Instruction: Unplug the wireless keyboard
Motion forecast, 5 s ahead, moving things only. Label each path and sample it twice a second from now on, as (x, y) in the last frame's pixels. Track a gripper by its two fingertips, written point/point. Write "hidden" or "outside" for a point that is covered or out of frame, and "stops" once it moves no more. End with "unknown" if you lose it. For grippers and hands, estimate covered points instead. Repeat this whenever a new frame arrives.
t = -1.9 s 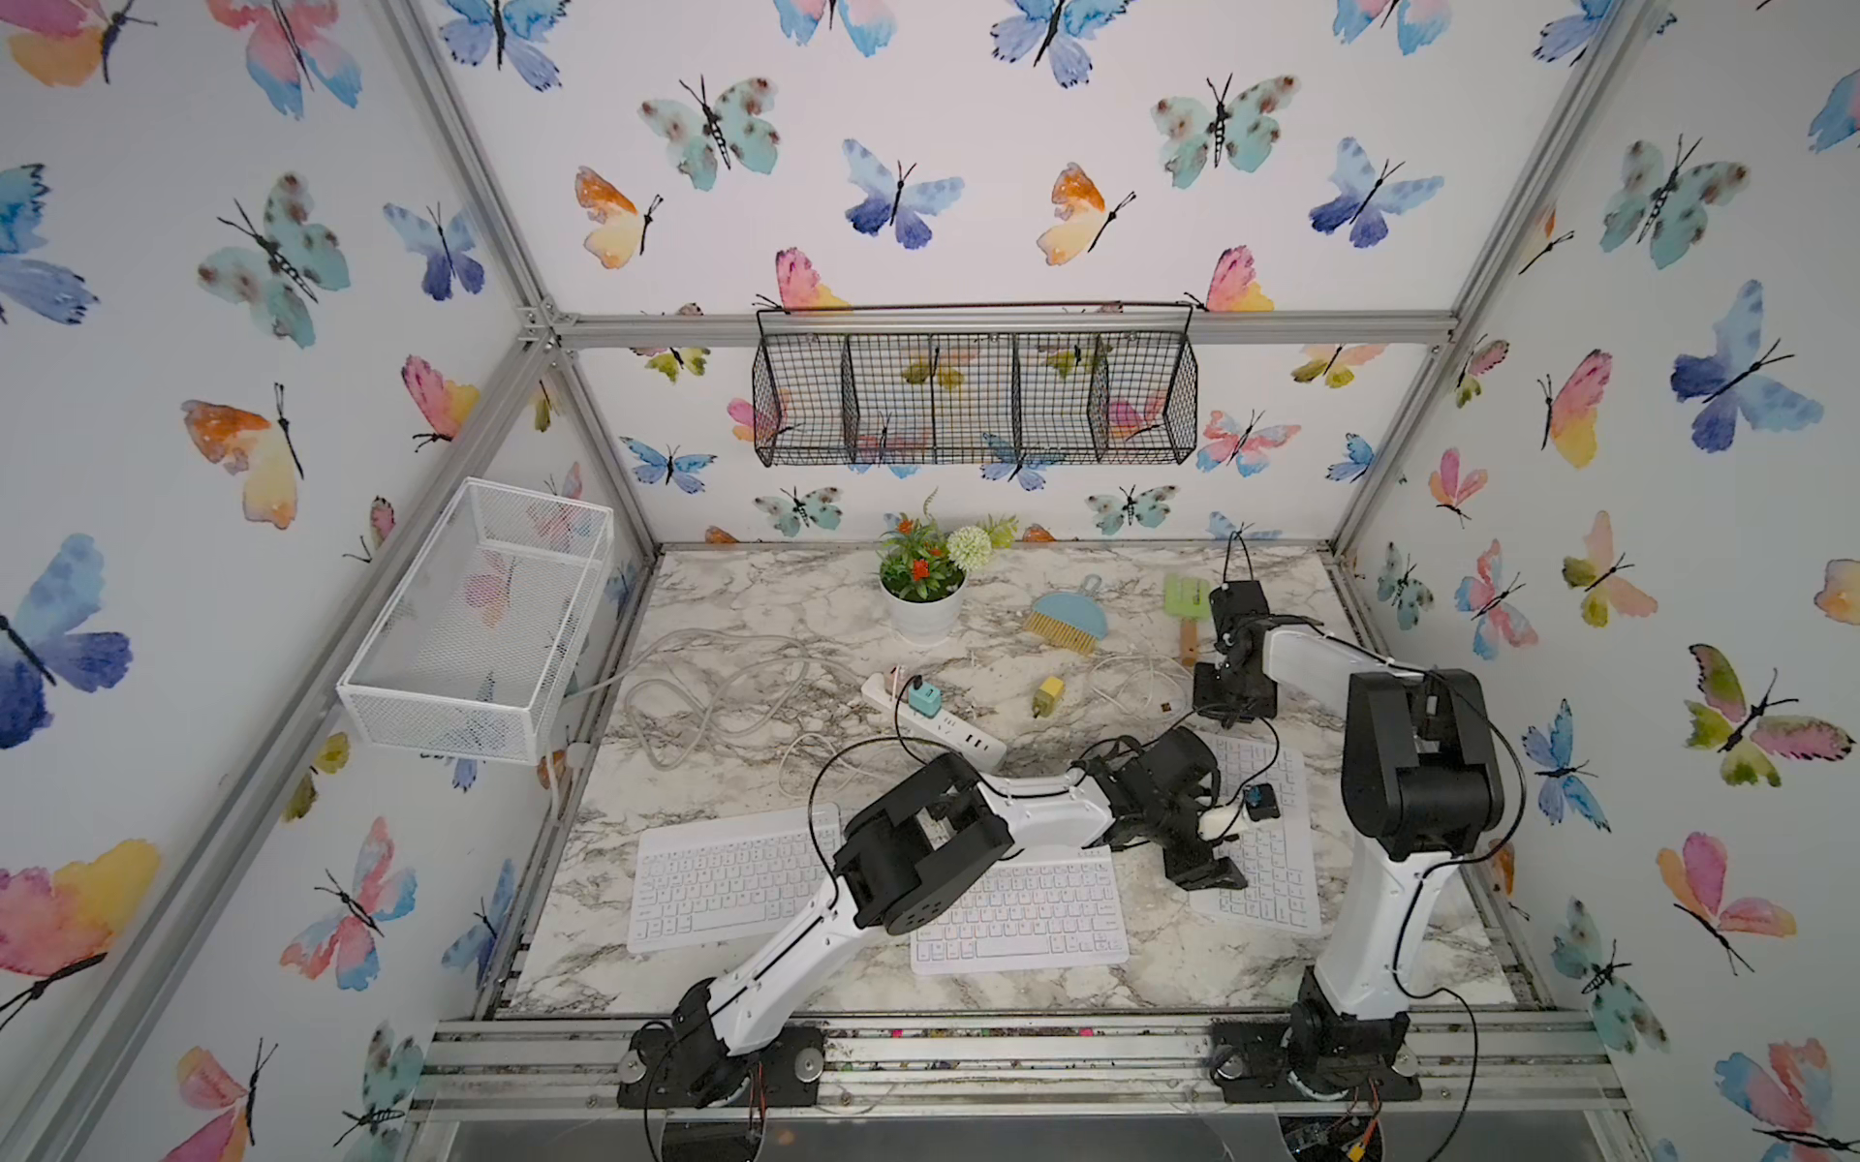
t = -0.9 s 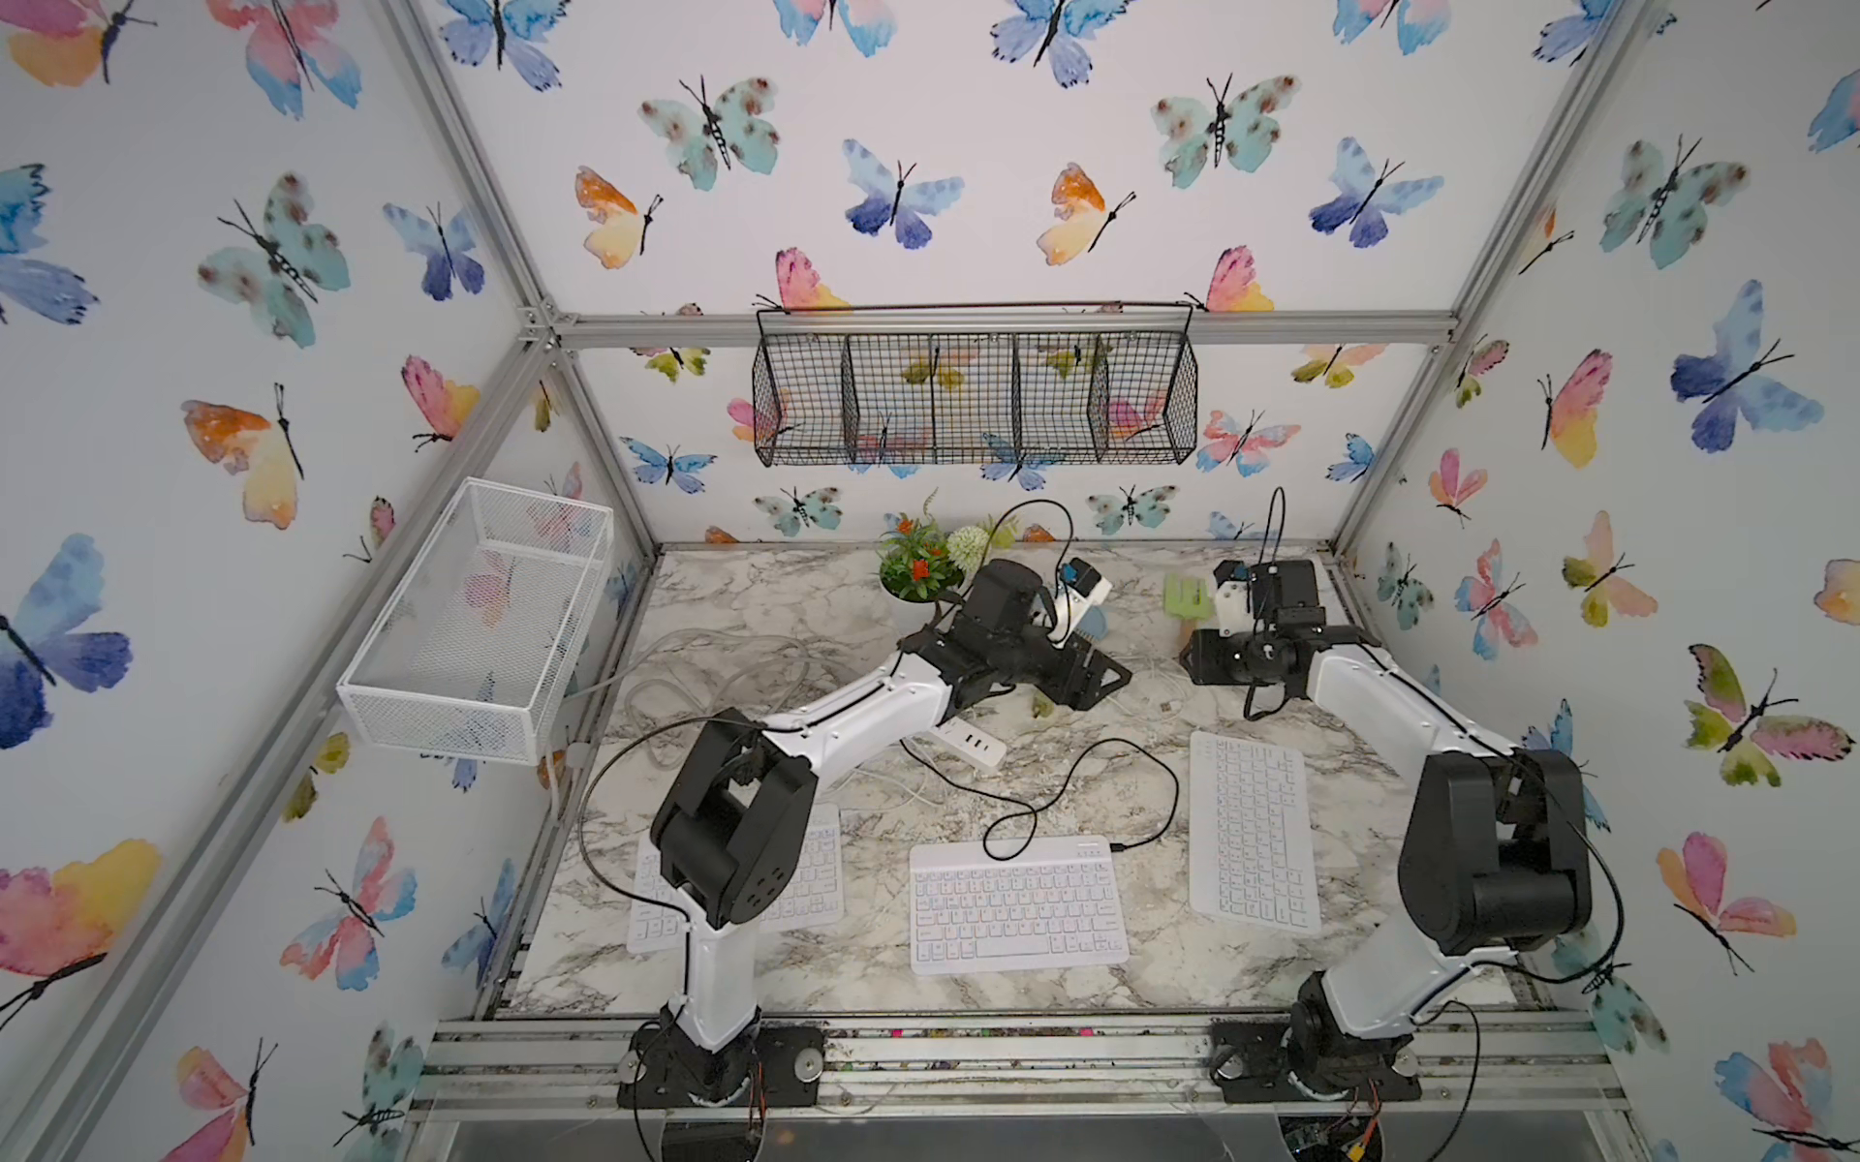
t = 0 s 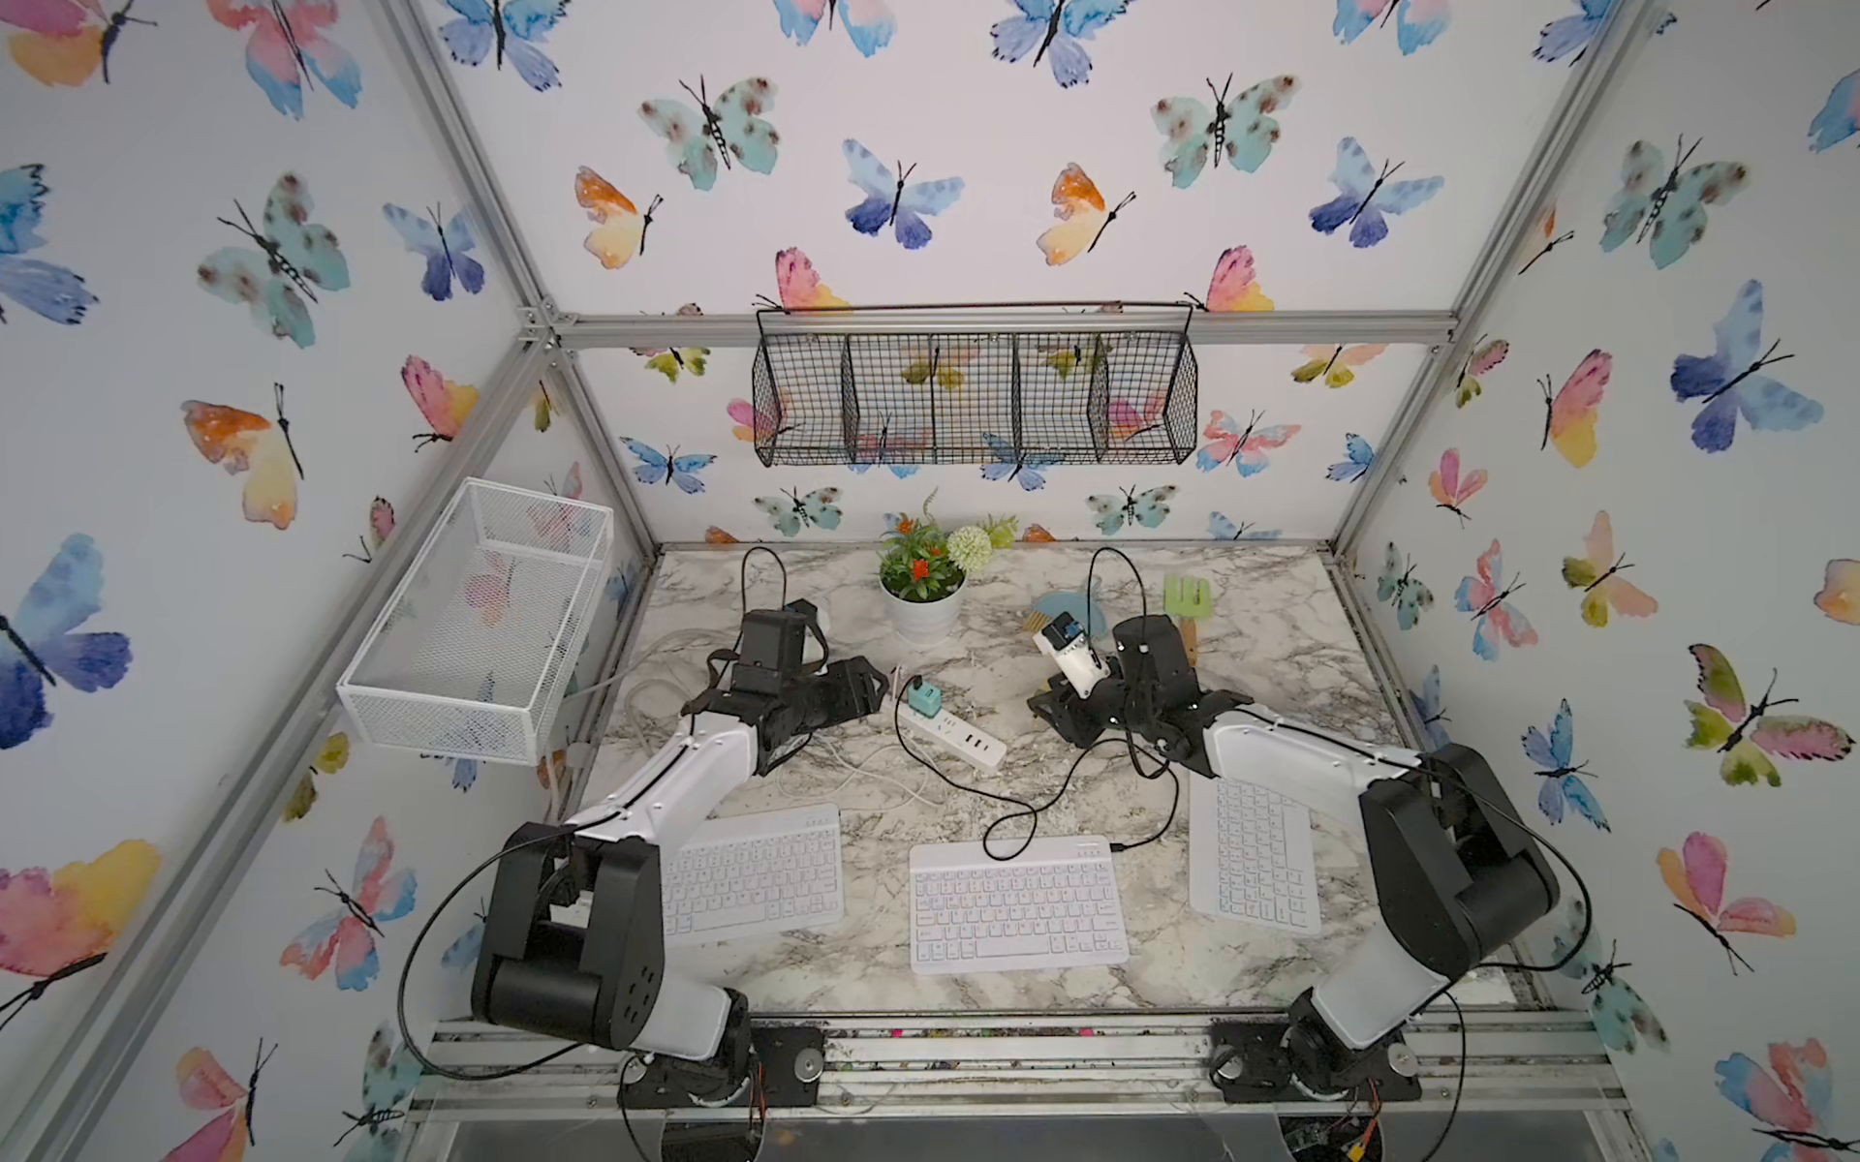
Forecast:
robot's left gripper: (844, 695)/(886, 682) (851, 711)/(886, 693) (864, 715)/(894, 696) (873, 722)/(899, 704) stops
robot's right gripper: (1032, 700)/(1052, 682) (977, 702)/(994, 679) (941, 705)/(955, 681) (920, 713)/(933, 688) (914, 714)/(925, 695) (905, 714)/(919, 693) (909, 699)/(921, 686) stops

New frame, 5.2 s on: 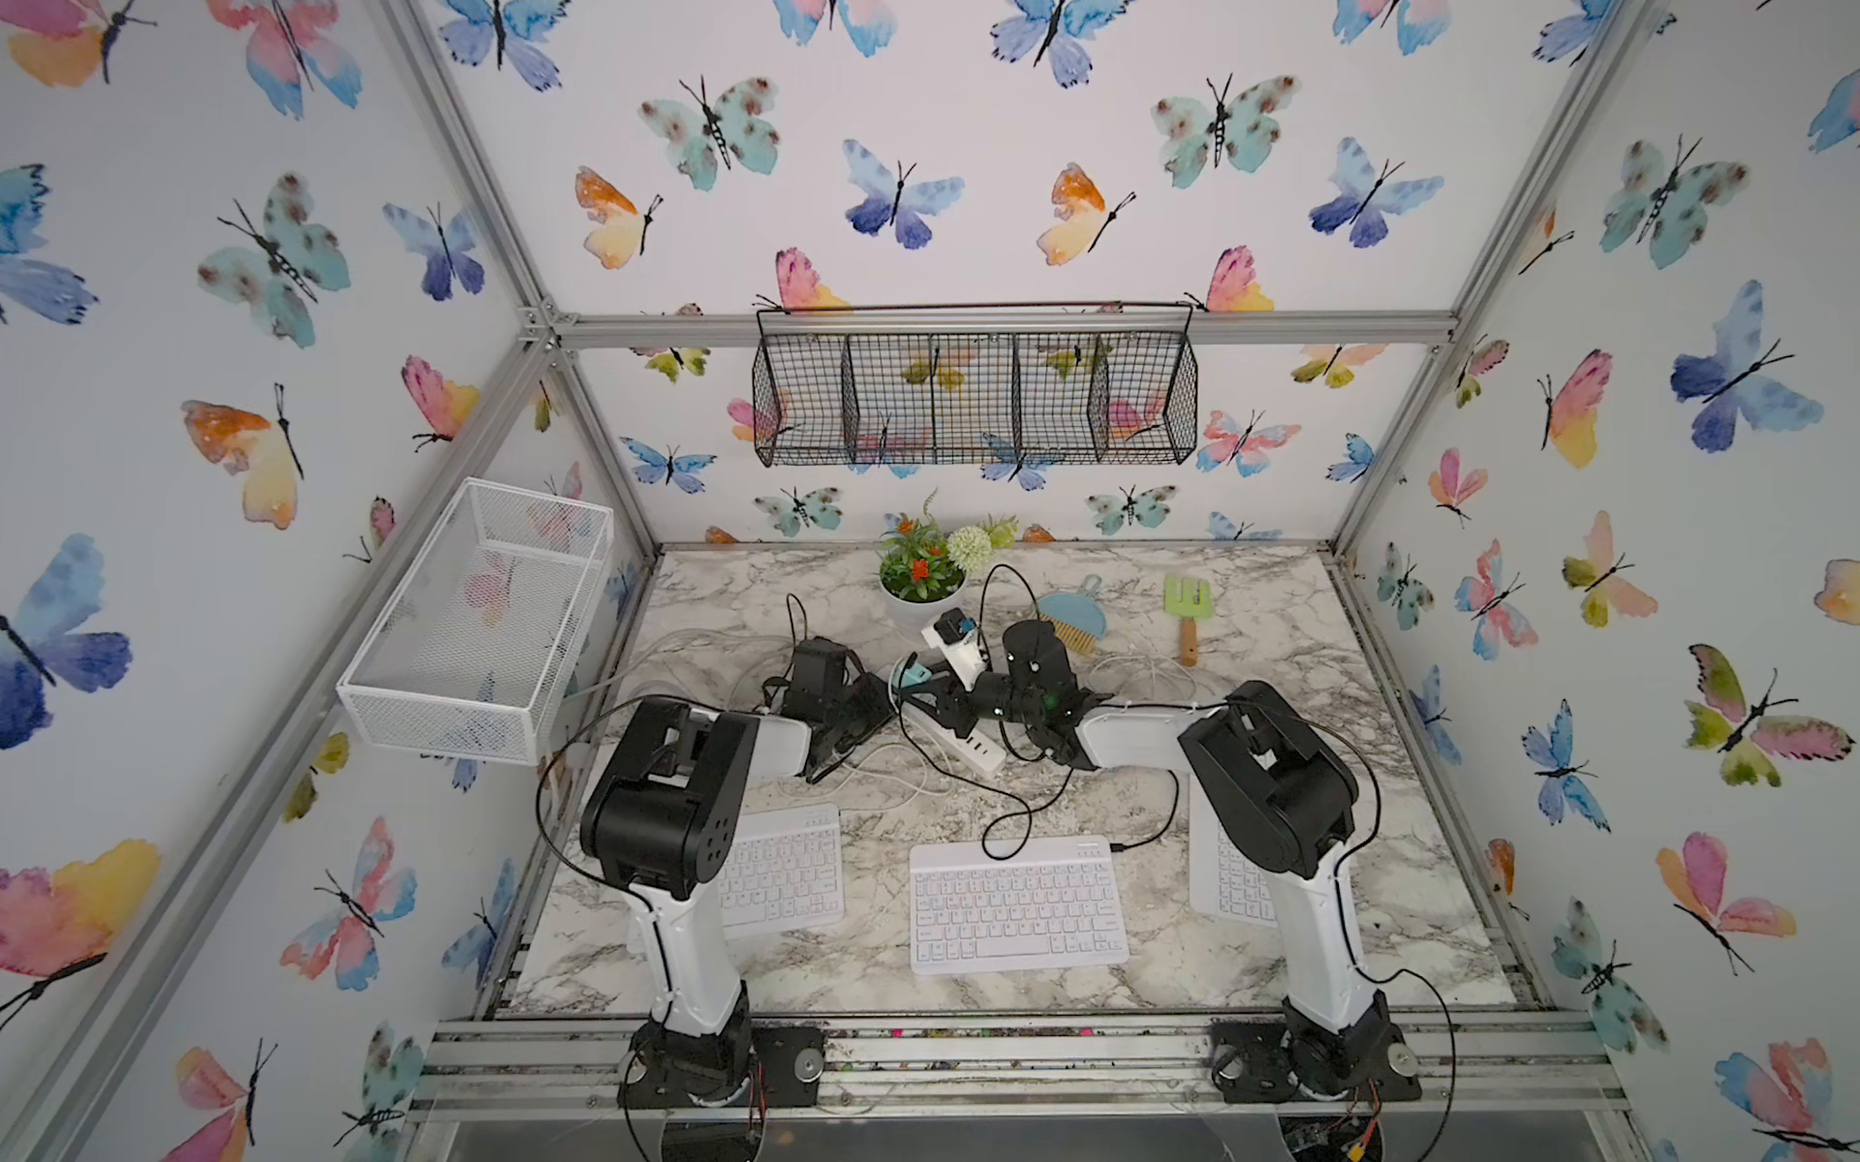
teal USB charger: (918, 677) (930, 671) (977, 695) (998, 707) (1000, 707) (1001, 703) (1003, 700) (1003, 700) (1004, 705) (1001, 707) (981, 699)
black charging cable: (1046, 781) (1046, 781) (1060, 791) (1071, 802) stops
robot's left gripper: (886, 712)/(902, 699) (881, 710)/(898, 696) (850, 717)/(879, 700) (879, 667)/(915, 668) (940, 681)/(965, 701) (979, 679)/(996, 703) (999, 680)/(1008, 696) (1001, 689)/(1008, 706) (1003, 694)/(1007, 704) (999, 698)/(1005, 706) (975, 689)/(986, 696)
robot's right gripper: (898, 690)/(907, 678) (918, 683)/(928, 669) (983, 702)/(993, 688) (996, 730)/(999, 713) (999, 731)/(997, 717) (997, 723)/(995, 710) (997, 721)/(994, 709) (998, 721)/(994, 709) (999, 727)/(995, 715) (1000, 731)/(999, 708) (1015, 710)/(1030, 692)

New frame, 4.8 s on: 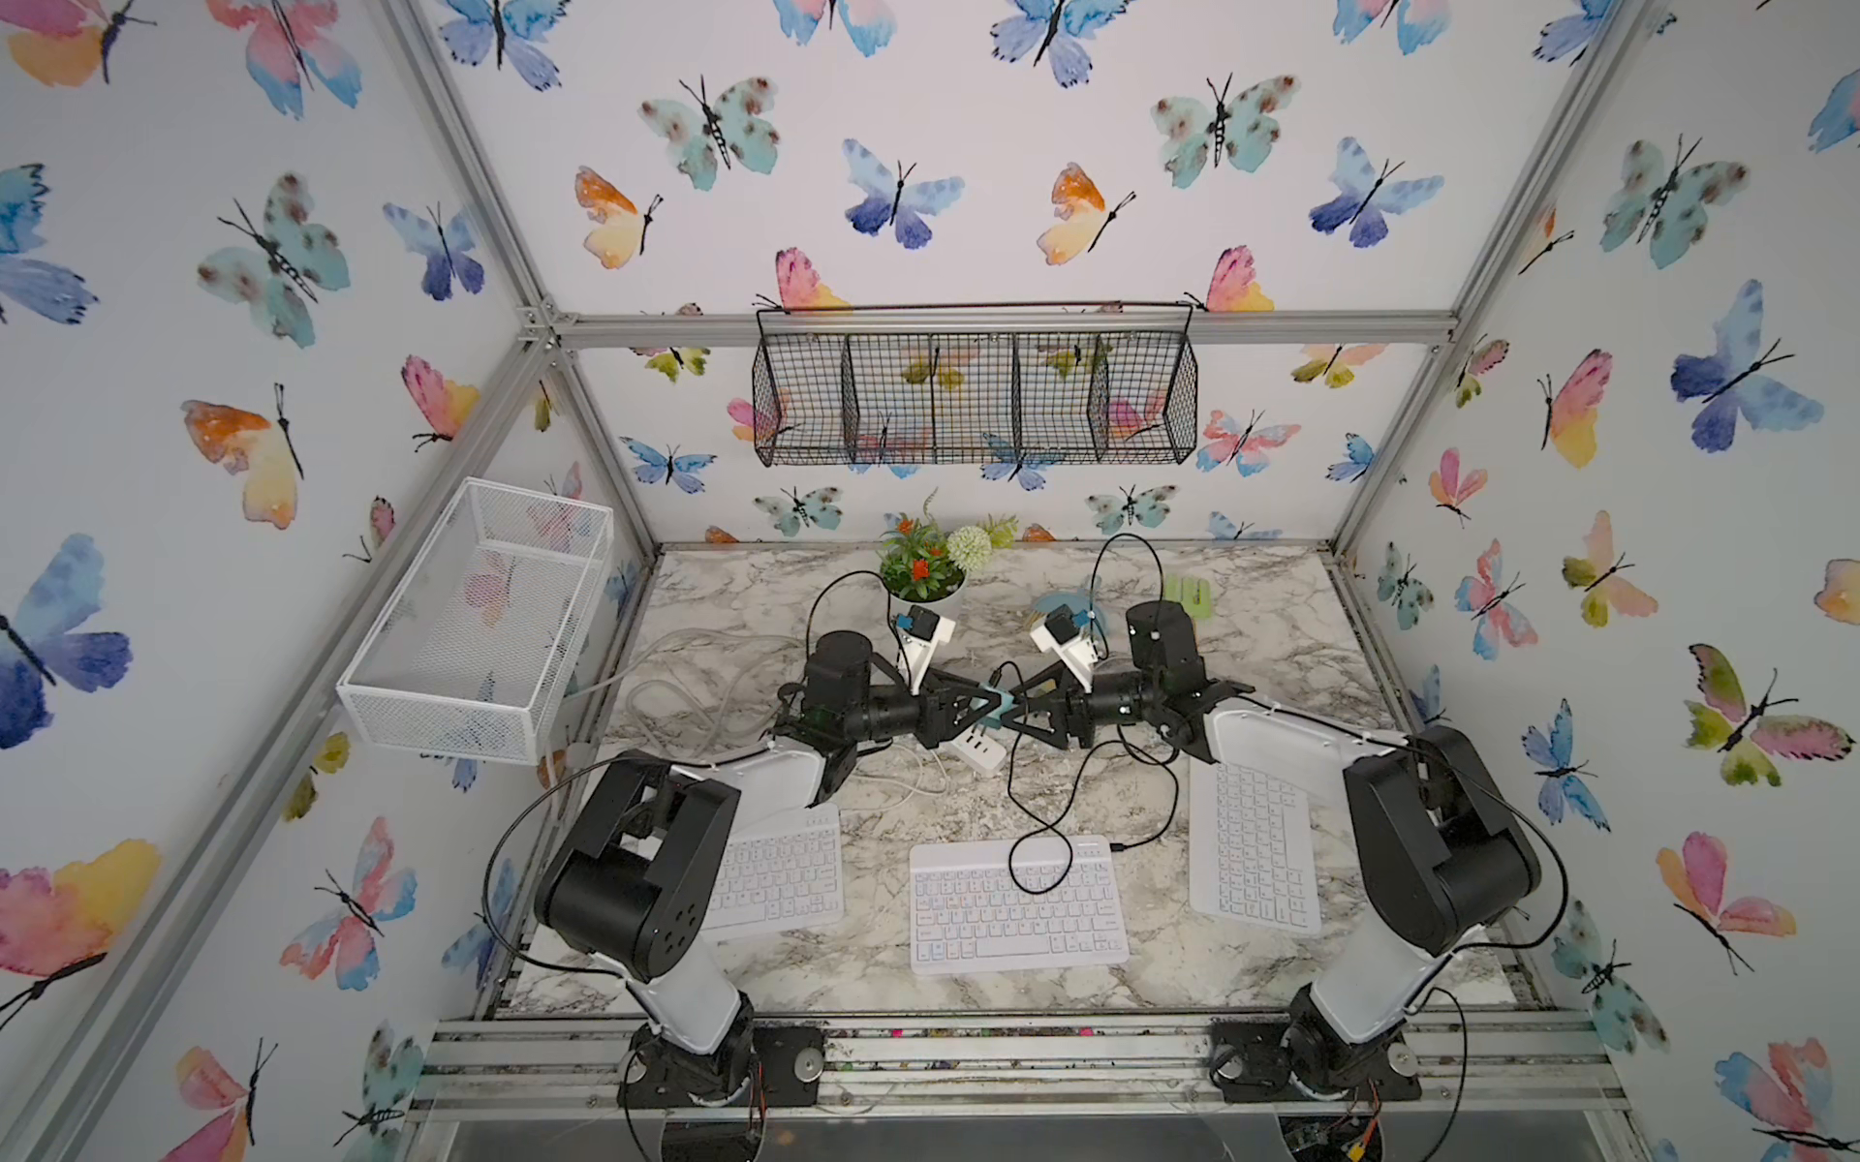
teal USB charger: (997, 706) (962, 691) (975, 685) (982, 698) (980, 706) (984, 710) (986, 712) (996, 712) (991, 755) (1010, 716) (1007, 690)
robot's left gripper: (989, 690)/(998, 697) (966, 678)/(979, 684) (974, 677)/(989, 683) (982, 686)/(997, 693) (981, 691)/(996, 699) (986, 692)/(1001, 700) (980, 698)/(994, 708) (993, 702)/(1008, 710) (990, 735)/(1005, 745) (1009, 694)/(1024, 704) (998, 675)/(1013, 679)
robot's right gripper: (1004, 719)/(1011, 697) (1042, 681)/(1064, 672) (1033, 638)/(1046, 640) (998, 685)/(1012, 691) (989, 670)/(1001, 676) (986, 672)/(992, 676) (982, 677)/(985, 678) (1007, 684)/(1008, 687) (1031, 640)/(1033, 642) (1042, 654)/(1045, 657) (1071, 692)/(1074, 693)

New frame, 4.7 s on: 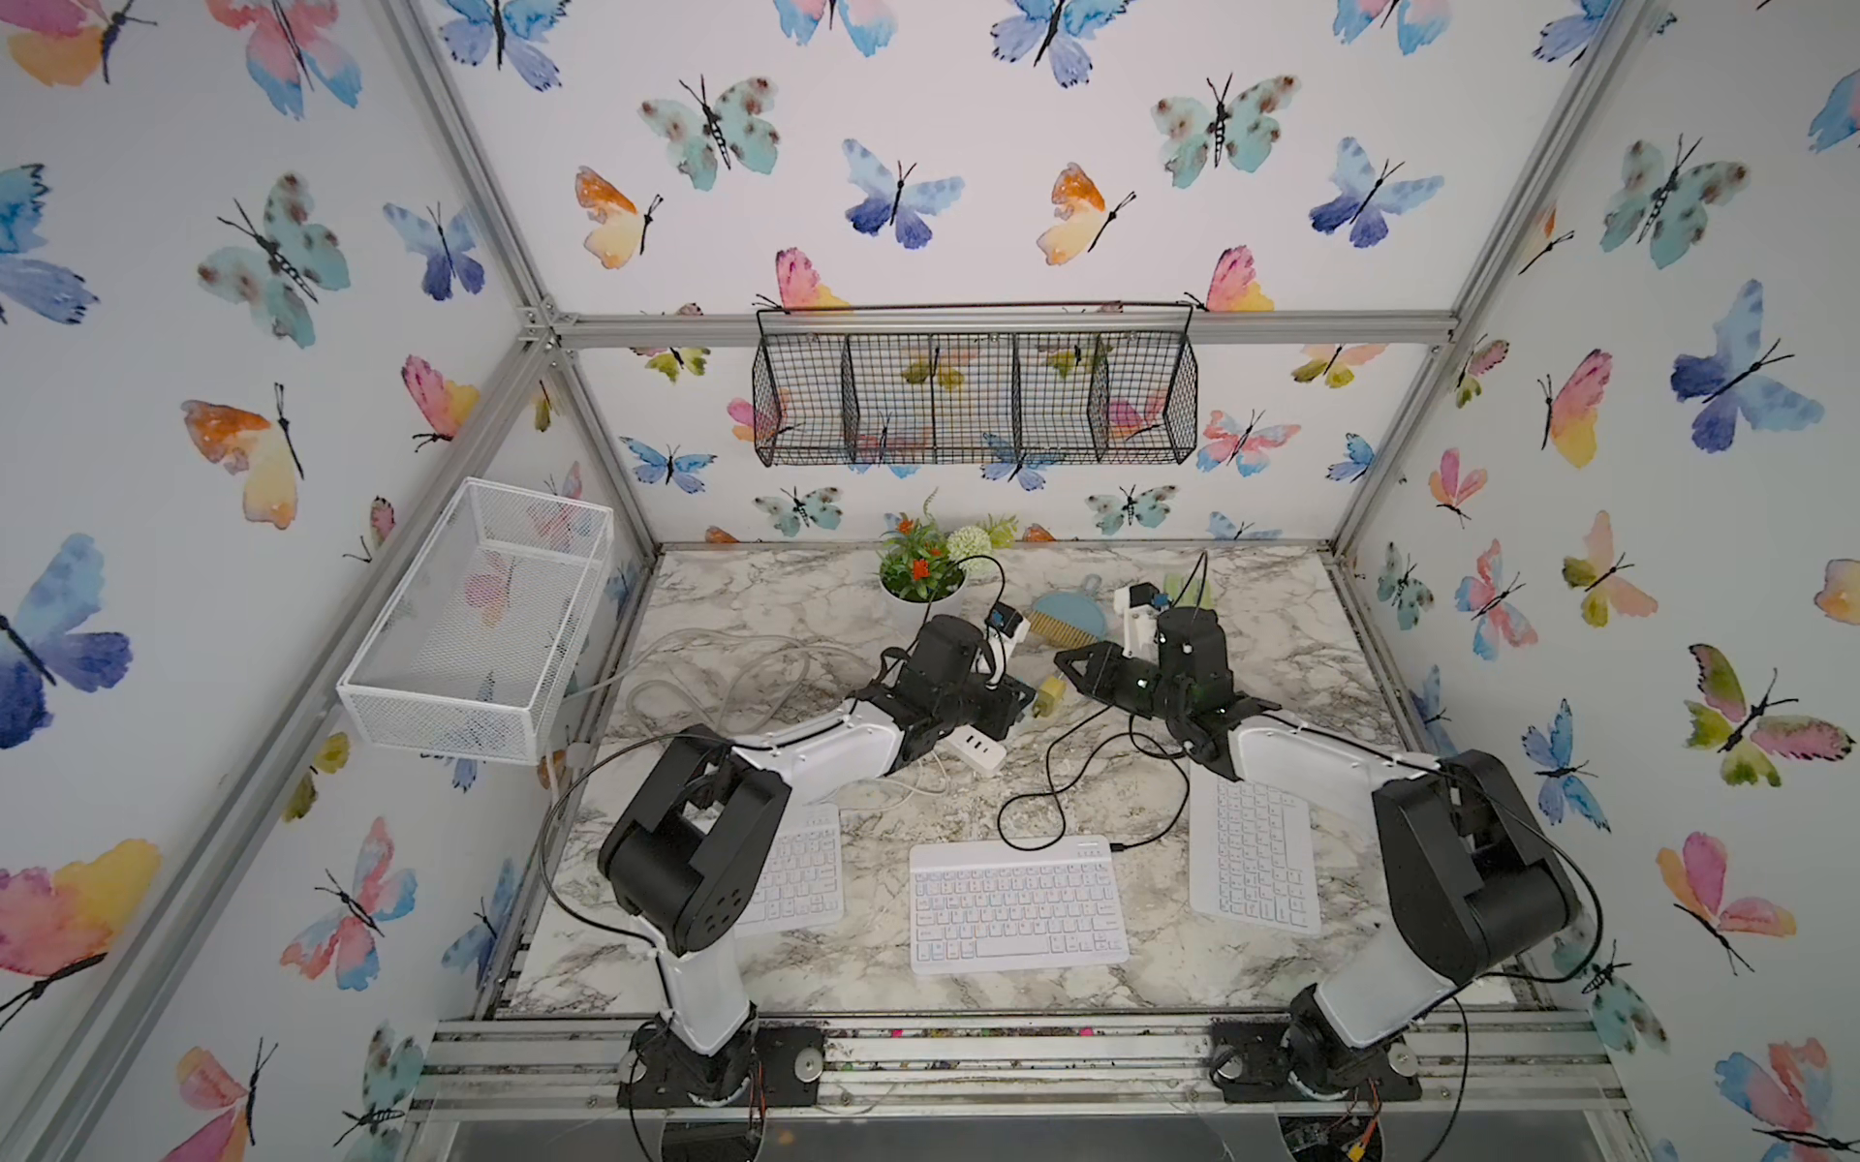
teal USB charger: (1017, 700) (1001, 684) (990, 674) stops
robot's left gripper: (1014, 683)/(1029, 691) (991, 661)/(1006, 663) (997, 662)/(1012, 662) (979, 664)/(1006, 661) (974, 662)/(1011, 658) (970, 630)/(1010, 628) (950, 721)/(992, 722) (960, 807)/(1000, 813) (974, 857)/(1015, 866) (958, 886)/(999, 896) (959, 894)/(1001, 902)
robot's right gripper: (1059, 656)/(1062, 657) (1071, 706)/(1074, 707) (1066, 730)/(1070, 731) (1062, 720)/(1075, 722) (1055, 707)/(1077, 708) (1073, 710)/(1093, 691) (1102, 779)/(1113, 748) (1122, 822)/(1128, 791) (1125, 855)/(1127, 823) (1112, 849)/(1114, 826) (1098, 843)/(1101, 833)

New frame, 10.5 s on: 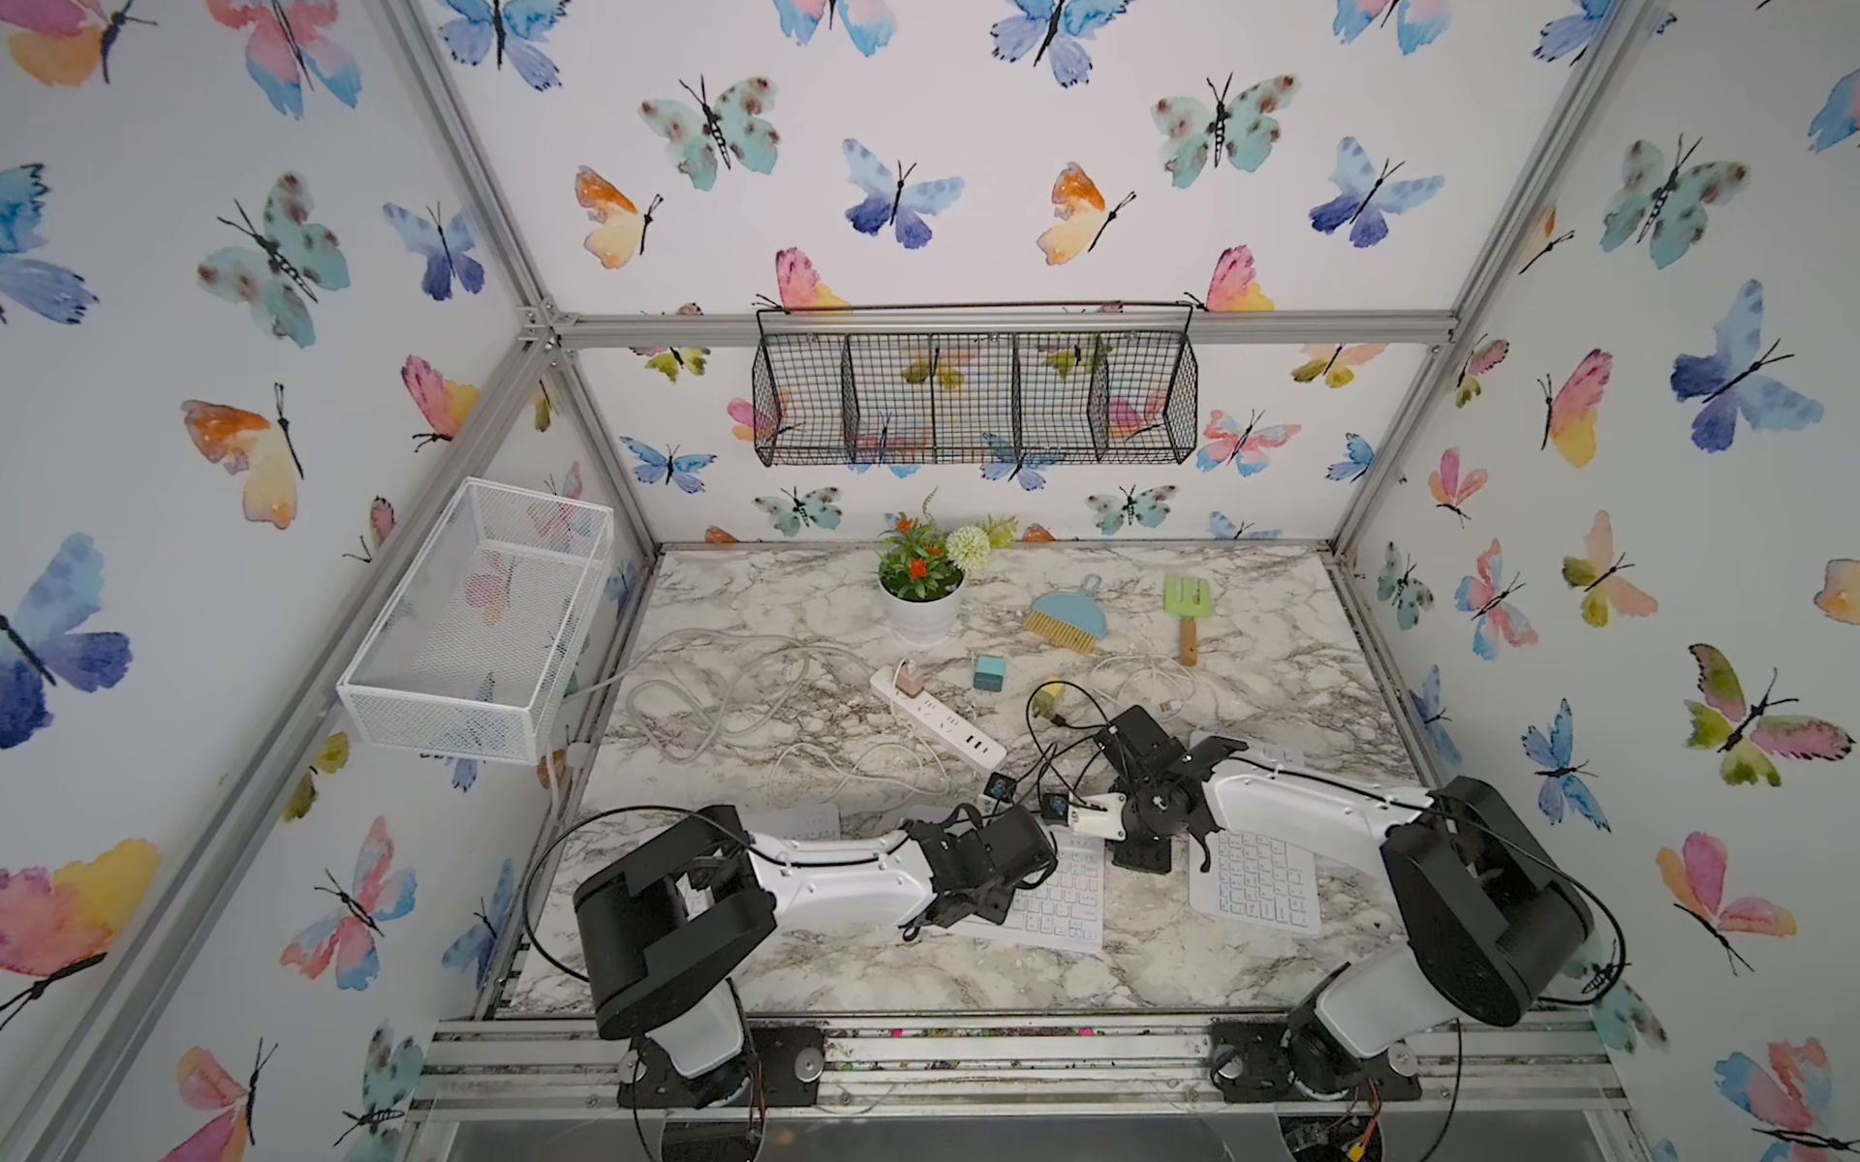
robot's left gripper: (956, 876)/(991, 891) (956, 875)/(991, 890) (956, 875)/(993, 890) (940, 870)/(983, 889) (902, 777)/(951, 783) (830, 722)/(877, 712) (837, 718)/(865, 704) (859, 692)/(881, 678) (868, 699)/(887, 685) stops
robot's right gripper: (1116, 844)/(1117, 838) (1121, 848)/(1121, 842) (1134, 846)/(1134, 826) (1123, 844)/(1132, 795) (1057, 774)/(1096, 708) (1003, 733)/(1044, 681) (965, 707)/(998, 678) (928, 681)/(955, 662) (902, 692)/(928, 673) (898, 691)/(917, 677) (898, 687)/(911, 678)

